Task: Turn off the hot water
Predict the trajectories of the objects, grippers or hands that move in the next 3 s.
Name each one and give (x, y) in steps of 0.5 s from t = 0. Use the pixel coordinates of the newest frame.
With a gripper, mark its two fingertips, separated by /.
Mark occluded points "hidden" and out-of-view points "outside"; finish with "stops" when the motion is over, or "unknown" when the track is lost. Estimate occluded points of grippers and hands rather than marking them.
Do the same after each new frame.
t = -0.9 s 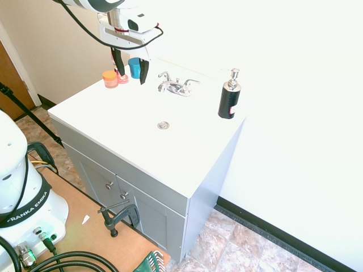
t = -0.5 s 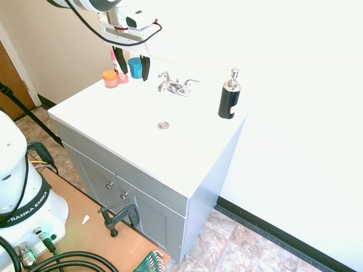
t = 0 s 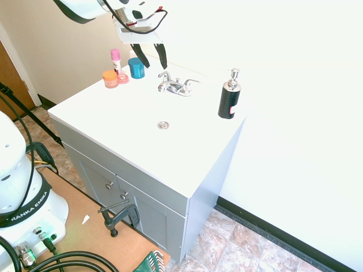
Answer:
robot gripper with black fingers: (148, 67)/(165, 69) (161, 73)/(177, 72) (163, 76)/(178, 75) (161, 72)/(176, 71) (156, 73)/(171, 71) (153, 74)/(169, 73) (151, 76)/(166, 75)

